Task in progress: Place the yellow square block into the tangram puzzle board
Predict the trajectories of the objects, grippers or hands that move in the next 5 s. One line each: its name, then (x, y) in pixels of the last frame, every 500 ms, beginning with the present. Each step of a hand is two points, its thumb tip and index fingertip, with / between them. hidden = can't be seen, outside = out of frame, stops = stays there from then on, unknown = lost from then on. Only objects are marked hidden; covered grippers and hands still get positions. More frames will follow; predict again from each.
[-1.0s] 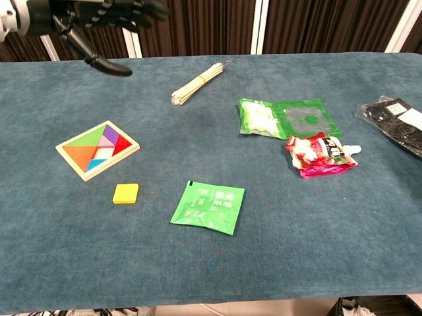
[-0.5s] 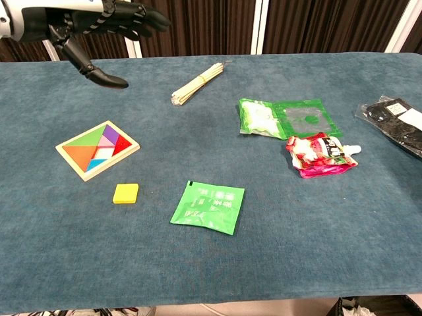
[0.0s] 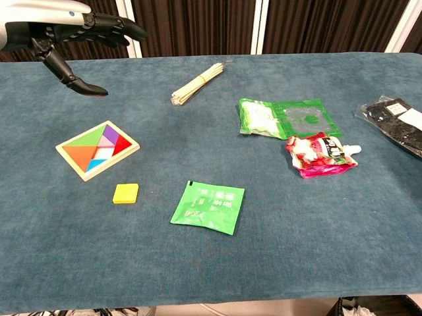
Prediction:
yellow square block: (126, 194) (126, 194) (126, 194) (126, 194) (126, 194) (126, 194) (126, 194) (126, 194) (126, 193) (127, 192) (121, 153)
five-fingered robot hand: (107, 93)/(146, 37) (63, 114)/(103, 57) (42, 163)/(74, 116) (65, 184)/(86, 152) (102, 193)/(118, 169) (114, 201)/(127, 179) (119, 201)/(130, 181) (120, 203)/(131, 182) (121, 203)/(131, 183) (121, 202)/(132, 182) (111, 163)/(126, 142)

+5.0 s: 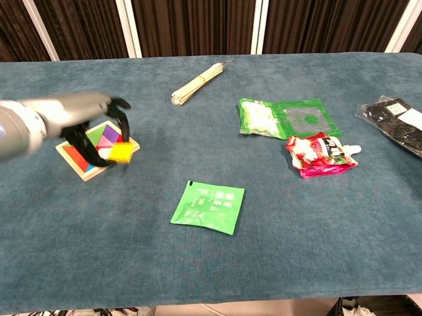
yellow square block: (121, 153) (92, 124) (96, 144) (101, 147) (99, 147) (96, 149) (98, 149) (101, 150) (102, 152) stops
five-fingered robot hand: (111, 163)/(126, 142) (87, 134)/(96, 117) (90, 152)/(100, 136) (96, 155)/(105, 139) (94, 155)/(103, 140) (91, 157)/(100, 142) (93, 157)/(102, 142) (96, 157)/(104, 142) (97, 158)/(105, 143) (92, 149)/(104, 130) (45, 114)/(65, 64)

